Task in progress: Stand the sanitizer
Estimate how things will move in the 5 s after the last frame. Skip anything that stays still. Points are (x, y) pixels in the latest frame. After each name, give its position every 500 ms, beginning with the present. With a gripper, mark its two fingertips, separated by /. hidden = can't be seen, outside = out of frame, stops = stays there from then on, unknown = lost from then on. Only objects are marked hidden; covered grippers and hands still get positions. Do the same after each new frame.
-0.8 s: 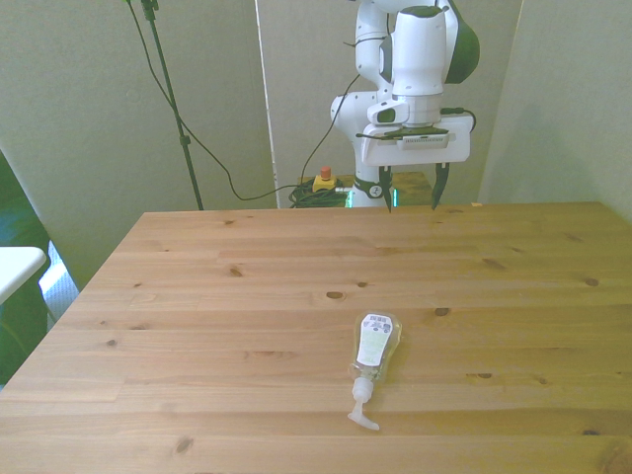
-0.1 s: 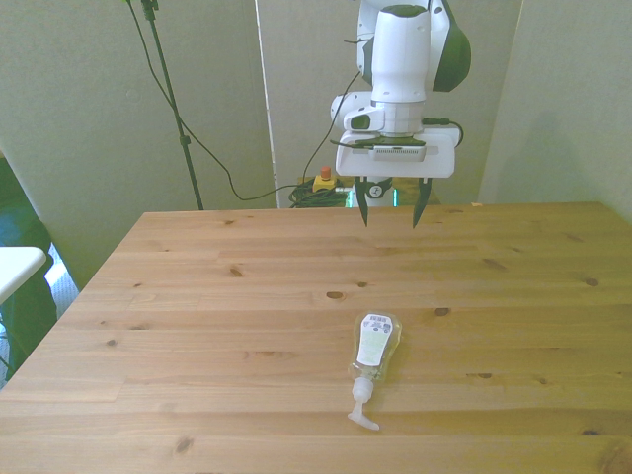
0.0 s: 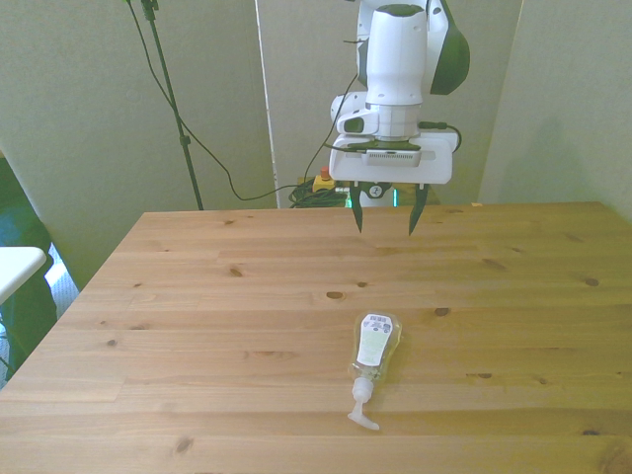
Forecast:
clear sanitizer pump bottle: (373, 362) (373, 362) (373, 362) (373, 362) (373, 362) (373, 362) (372, 362) (370, 360) (386, 341) (404, 312) (410, 285)
robot gripper: (360, 233)/(410, 235) (345, 279)/(401, 286) (333, 324)/(394, 336) (332, 365)/(395, 381) (330, 399)/(394, 419) (326, 404)/(381, 422) (335, 408)/(364, 418) (341, 409)/(357, 415) (359, 370)/(375, 375) (382, 318)/(398, 323) (392, 271)/(407, 277)

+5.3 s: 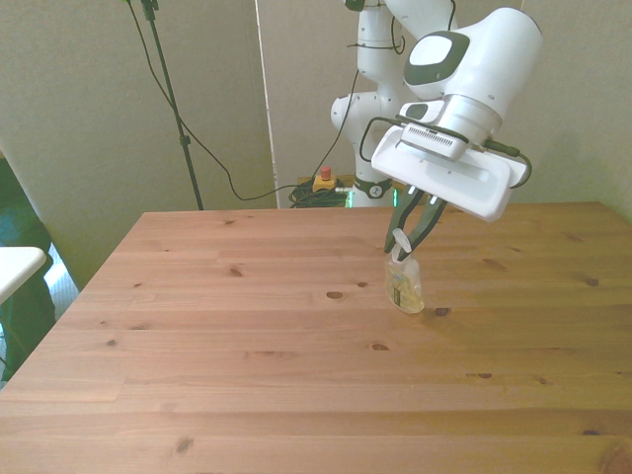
robot gripper: (386, 253)/(400, 261) (390, 240)/(402, 248) (394, 232)/(405, 239) (397, 236)/(407, 243) (393, 232)/(413, 245) (390, 229)/(423, 250) (393, 231)/(436, 254) (403, 229)/(449, 249) (421, 220)/(470, 234) (423, 212)/(474, 219) (415, 205)/(464, 208)

